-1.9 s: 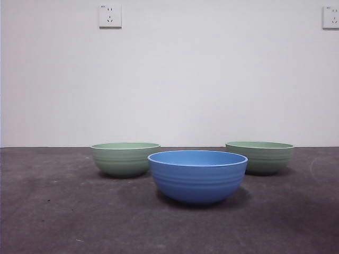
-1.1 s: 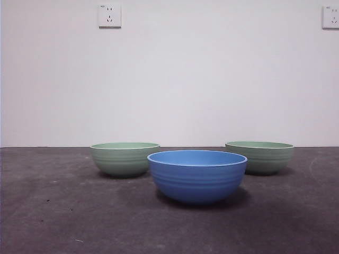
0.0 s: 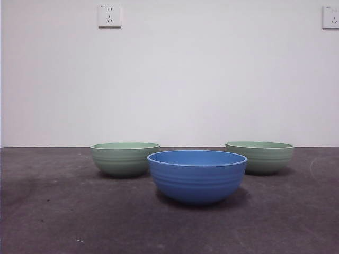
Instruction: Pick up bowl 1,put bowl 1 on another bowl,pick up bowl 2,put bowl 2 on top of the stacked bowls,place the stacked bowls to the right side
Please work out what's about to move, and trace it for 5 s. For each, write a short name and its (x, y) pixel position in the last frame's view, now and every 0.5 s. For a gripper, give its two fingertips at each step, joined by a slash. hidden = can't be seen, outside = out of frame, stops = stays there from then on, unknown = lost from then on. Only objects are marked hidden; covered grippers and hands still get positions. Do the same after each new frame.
green bowl: (260, 158) (260, 158) (260, 158) (260, 158) (260, 158) (260, 158) (258, 151) (249, 116) (209, 110) (200, 152) (198, 163)
right gripper: outside outside outside (285, 73)/(335, 97) (270, 120)/(318, 133) (269, 140)/(305, 151) (276, 144)/(294, 152) (277, 116)/(284, 119) (240, 104)/(253, 108) (228, 140)/(244, 140) (222, 97)/(246, 104)

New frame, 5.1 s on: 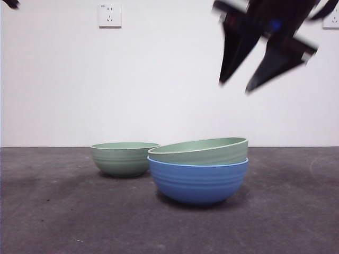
green bowl: (125, 160) (125, 160) (125, 160) (126, 160) (127, 113) (188, 97) (198, 134) (199, 152) stops
left gripper: (0, 24)/(18, 8) (64, 100)/(104, 81) (78, 141)/(115, 130) (93, 154)/(102, 150) (91, 106)/(99, 107) (143, 88)/(156, 88) (154, 121)/(170, 123) (152, 140)/(184, 141) (137, 44)/(170, 30) outside outside
right gripper: (221, 84)/(247, 92) outside outside outside outside outside outside outside (261, 12)/(314, 43) (217, 131)/(269, 143) (218, 152)/(259, 170)

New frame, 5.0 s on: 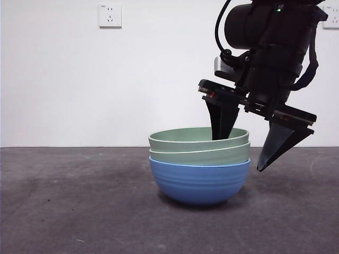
green bowl: (200, 165) (200, 165) (196, 164) (233, 142) (264, 151) (262, 153) stops
green bowl: (199, 152) (200, 152) (196, 151) (234, 131) (264, 141) (262, 143) stops
blue bowl: (199, 178) (200, 178) (196, 177) (233, 153) (264, 160) (262, 162) stops
right gripper: (218, 152)/(259, 170) (232, 154)/(249, 169) (230, 152)/(247, 160) (263, 135)/(277, 141) (291, 147)/(304, 151) (287, 145)/(303, 157) (291, 112)/(311, 122) outside outside outside outside

